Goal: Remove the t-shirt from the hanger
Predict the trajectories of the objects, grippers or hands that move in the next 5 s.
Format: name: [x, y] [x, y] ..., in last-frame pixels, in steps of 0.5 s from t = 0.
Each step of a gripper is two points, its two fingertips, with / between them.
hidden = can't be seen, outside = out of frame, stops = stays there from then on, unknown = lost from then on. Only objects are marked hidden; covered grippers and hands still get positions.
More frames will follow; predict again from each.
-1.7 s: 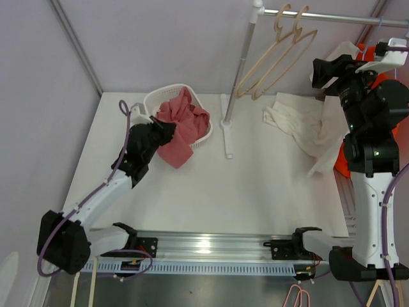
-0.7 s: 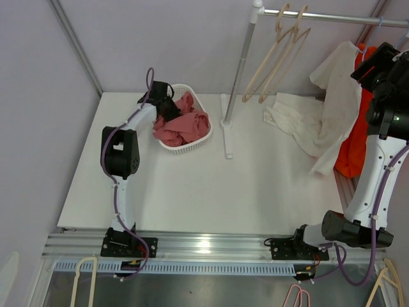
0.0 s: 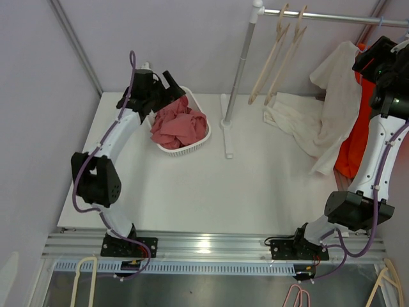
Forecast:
white t-shirt: [321, 112] [321, 112] [321, 112] [316, 108] [314, 105] [302, 122] [290, 137] [283, 146] [283, 146] [281, 144] [272, 153]
orange t-shirt: [367, 115] [367, 115] [367, 115] [364, 115] [364, 113] [362, 112] [359, 111] stops
blue wire hanger: [366, 72] [366, 72] [365, 71] [362, 67] [361, 62] [353, 81] [343, 102] [332, 117] [328, 117] [328, 115] [323, 114]
robot's left gripper: [168, 104]/[185, 94] [161, 91]/[180, 85] [166, 90]/[185, 87] [169, 88]/[187, 86] [178, 90]/[197, 91] [188, 97]/[208, 108] [230, 153]/[242, 182] [260, 161]/[270, 194] [274, 163]/[286, 196] [264, 171]/[280, 193] [263, 175]/[263, 175]
robot's right gripper: [359, 57]/[375, 65] [352, 56]/[365, 62] [358, 46]/[366, 49] [362, 42]/[362, 42] [359, 38]/[359, 38] [358, 56]/[358, 56] [348, 85]/[348, 85] [337, 96]/[337, 96] [335, 96]/[335, 96] [335, 93]/[335, 93] [334, 92]/[334, 93]

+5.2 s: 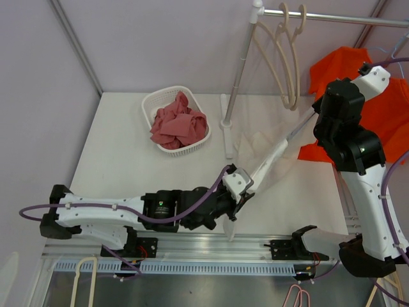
white t-shirt: [263, 164] [262, 167] [266, 166] [265, 166] [234, 114] [176, 68] [164, 87] [172, 92] [184, 111] [186, 116] [184, 117]
blue wire hanger: [319, 114] [321, 112] [317, 117] [324, 111] [325, 85] [317, 71] [317, 58] [314, 57] [311, 62] stops
robot's left gripper: [253, 192]/[253, 192] [235, 204]/[235, 204] [258, 170]/[258, 170] [259, 171]/[259, 171] [224, 42]/[224, 42] outside [161, 37]/[161, 37] [180, 43]/[180, 43] [190, 106]/[190, 106] [191, 123]/[194, 117] [178, 107]/[190, 94]
robot's right gripper: [332, 94]/[332, 94] [336, 93]/[336, 93] [324, 84]/[324, 84] [339, 76]/[339, 76] [333, 48]/[333, 48] [322, 41]/[322, 41] [327, 22]/[327, 22] [321, 21]/[321, 21] [312, 33]/[312, 33] [307, 38]/[317, 38] [326, 40]/[339, 42]

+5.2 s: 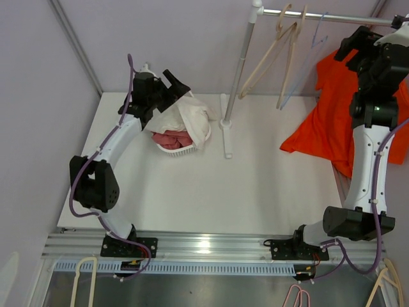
orange t-shirt: [353, 113] [353, 113] [353, 113] [353, 112] [351, 110] [350, 110] [350, 110] [350, 110] [351, 110] [345, 104] [335, 100]
blue wire hanger: [385, 69] [385, 69] [385, 69] [385, 69] [386, 68] [388, 68] [388, 68] [388, 68] [390, 68] [382, 64] [370, 64]
robot's left gripper: [174, 101]/[189, 90] [164, 90]/[183, 80] [161, 72]/[182, 65] [164, 70]/[187, 64] [169, 72]/[192, 68] [170, 73]/[194, 69] [171, 72]/[195, 69] [172, 73]/[195, 69] [172, 73]/[196, 70] [173, 73]/[196, 70] [177, 73]/[201, 72]
robot's right gripper: [344, 40]/[370, 49] [371, 50]/[401, 63] [379, 55]/[408, 65] [386, 60]/[408, 68] [375, 58]/[390, 63] [379, 52]/[394, 57] [383, 54]/[399, 59] [385, 58]/[391, 60] [385, 57]/[385, 57] [380, 51]/[380, 51] [376, 43]/[376, 43]

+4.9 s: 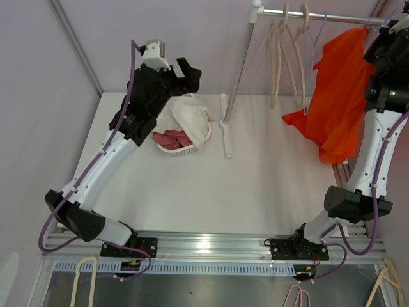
orange t-shirt: [336, 96] [326, 125] [315, 148] [310, 153] [310, 153] [310, 152] [307, 154] [303, 158] [298, 163] [289, 177] [266, 146]
blue wire hanger: [372, 60] [358, 85] [344, 102] [337, 108] [333, 108] [333, 107] [333, 102] [332, 100] [333, 107] [338, 114] [339, 88]
robot's left gripper: [176, 74]/[200, 71] [209, 104]/[230, 119] [255, 163]/[268, 192] [294, 169]/[312, 199] [302, 168]/[324, 194] [302, 175]/[303, 176] [296, 200]/[296, 200] [288, 225]/[288, 225] [289, 168]/[289, 168] [291, 170]/[291, 170] [280, 123]/[280, 123]
robot's right gripper: [378, 39]/[378, 39] [362, 76]/[362, 76] [341, 92]/[341, 92] [343, 97]/[343, 97] [340, 96]/[340, 96] [340, 95]/[340, 95] [337, 87]/[337, 87] [341, 83]/[341, 83] [341, 89]/[341, 89] [355, 98]/[355, 98] [350, 63]/[350, 63]

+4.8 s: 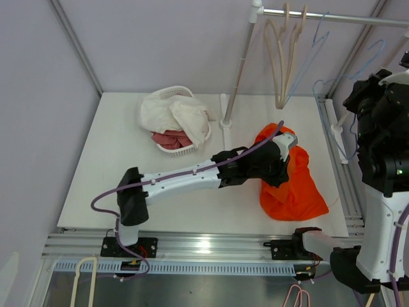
orange t-shirt: [289, 178] [238, 109] [153, 87] [157, 79] [172, 79] [181, 87] [181, 109] [181, 116] [181, 122] stops
blue wire hanger: [308, 61] [307, 61] [304, 58] [315, 55] [315, 60] [316, 63] stops
blue wire hanger: [343, 104] [336, 69] [332, 51] [333, 50] [333, 58] [334, 63] [335, 63] [332, 61] [330, 59] [331, 60] [333, 62]
robot's left gripper: [287, 178]/[287, 178] [202, 23]/[202, 23] [169, 2]/[169, 2] [175, 3]/[175, 3] outside [185, 2]/[185, 2] [178, 55]/[178, 55] [180, 108]/[181, 108] [171, 110]/[184, 98] [154, 82]/[172, 72] [153, 87]/[175, 80]
robot's right gripper: [358, 82]/[358, 82] [348, 50]/[348, 50] [343, 29]/[343, 29] [344, 27]/[344, 27] [336, 49]/[336, 49] [339, 53]/[339, 53] [342, 51]/[342, 51] [340, 39]/[340, 39] [334, 46]/[334, 46] [329, 42]/[353, 47] [337, 51]/[370, 59]

